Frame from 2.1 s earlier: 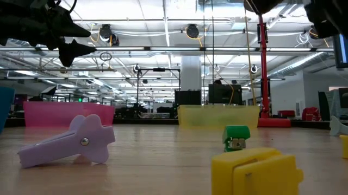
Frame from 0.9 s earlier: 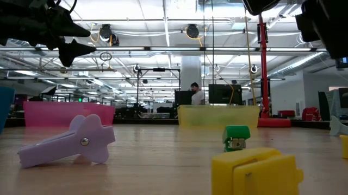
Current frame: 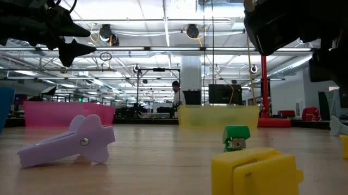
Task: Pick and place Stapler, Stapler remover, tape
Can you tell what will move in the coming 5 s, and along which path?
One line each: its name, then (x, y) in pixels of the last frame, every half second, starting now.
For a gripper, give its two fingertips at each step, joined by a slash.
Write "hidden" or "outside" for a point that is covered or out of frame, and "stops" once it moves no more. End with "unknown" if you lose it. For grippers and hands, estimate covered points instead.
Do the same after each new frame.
small yellow staple remover: (346, 147) (346, 147) (346, 147) (346, 147) (346, 147) (346, 147) hidden (346, 149) (279, 125) (212, 54) (169, 2)
robot's left gripper: (96, 50)/(92, 36) (96, 50)/(92, 36) (96, 50)/(92, 36) (96, 50)/(92, 36) (96, 50)/(92, 36) (96, 50)/(92, 36) (97, 50)/(92, 36) (97, 50)/(92, 35) (99, 39)/(94, 20) (97, 32)/(90, 11) (116, 15)/outside
robot's right gripper: outside outside (337, 91)/(341, 114) (347, 92)/outside outside outside outside outside (276, 129)/(280, 134) (208, 39)/(210, 44) outside/(168, 3)

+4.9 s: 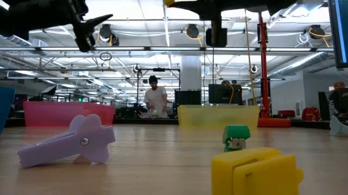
small yellow staple remover: (170, 2) (168, 2) hidden hidden hidden (164, 1) (154, 1) hidden hidden hidden (86, 33)
robot's left gripper: (112, 14)/outside (142, 16)/outside (167, 8)/outside (167, 6)/outside (168, 7)/outside outside (162, 2)/outside outside outside outside (78, 37)/(79, 34)
robot's right gripper: outside/(169, 2) outside outside outside outside outside outside/(173, 17) (180, 5)/(182, 26) (178, 11)/(180, 31) (176, 14)/(179, 33) (191, 10)/(194, 30)

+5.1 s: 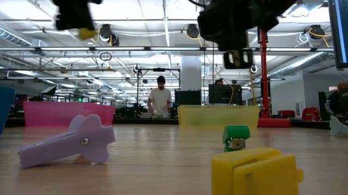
small yellow staple remover: (86, 33) (145, 54) (186, 78) (195, 97) (195, 101) hidden hidden hidden hidden hidden hidden
robot's left gripper: (93, 36)/(94, 33) (158, 53)/(159, 51) (193, 71)/(194, 70) (196, 100)/(198, 99) (195, 101)/(198, 99) (195, 100)/(202, 94) (180, 59)/(183, 52) (152, 70)/(150, 60) (134, 75)/(132, 65) (144, 39)/(149, 15) outside
robot's right gripper: (200, 14)/(204, 34) (219, 39)/(222, 53) (236, 28)/(236, 37) (241, 26)/(241, 34) (241, 26)/(241, 35) (241, 26)/(241, 34) (240, 24)/(240, 33) (238, 18)/(239, 28) (236, 13)/(235, 24) (280, 12)/(265, 25) (271, 78)/(254, 82)

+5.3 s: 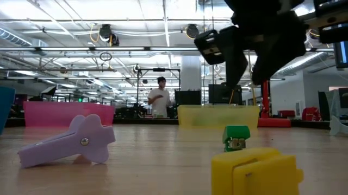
green mini stapler: (236, 140) (236, 140) (235, 140) (224, 139) (203, 123) (190, 85) (191, 76) (200, 92) (207, 104) (214, 116) (216, 120)
robot's right gripper: (249, 81)/(231, 83) (257, 86)/(219, 88) (247, 130)/(204, 127) (229, 142)/(210, 138) (213, 137)/(202, 135) (193, 81)/(189, 81) (202, 81)/(202, 81) (205, 99)/(204, 99) (213, 110)/(213, 109) (215, 109)/(213, 106) (212, 52)/(207, 55)

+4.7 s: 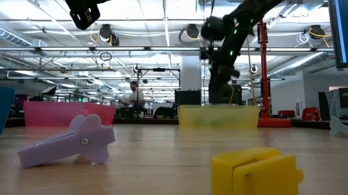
small yellow staple remover: (256, 174) (256, 174) (256, 174) (256, 174) (256, 174) (256, 174) (256, 174) (237, 171) (208, 84) (203, 66) (210, 99)
robot's left gripper: outside (76, 13)/outside (52, 23)/outside (34, 30)/(8, 8) (34, 35)/(7, 14) (33, 35)/(7, 14) (33, 38)/(7, 17) (32, 40)/(6, 19) (34, 36)/(9, 15) (47, 34)/(25, 15) (62, 38)/(48, 21)
robot's right gripper: (212, 94)/(210, 92) (226, 24)/(216, 31) (251, 23)/(229, 38) (257, 31)/(227, 52) (287, 45)/(220, 77) (319, 70)/(221, 104) outside/(208, 186) (232, 192)/(215, 187) (188, 62)/(188, 63) (200, 61)/(200, 61) (209, 104)/(209, 103)

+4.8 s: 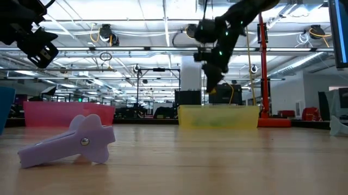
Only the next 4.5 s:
small yellow staple remover: (212, 91) (209, 110) hidden hidden hidden hidden hidden hidden hidden hidden
robot's left gripper: (55, 36)/(38, 18) (65, 39)/(52, 22) (64, 39)/(52, 22) (64, 39)/(51, 22) (64, 39)/(51, 22) (65, 38)/(52, 21) (70, 41)/(60, 25) (70, 43)/(61, 27) stops
robot's right gripper: (207, 92)/(207, 92) (206, 110)/(207, 110) (203, 109)/(204, 108) (211, 92)/(212, 92) (265, 63)/(267, 66) (317, 57)/(324, 61) (346, 74)/outside outside outside outside

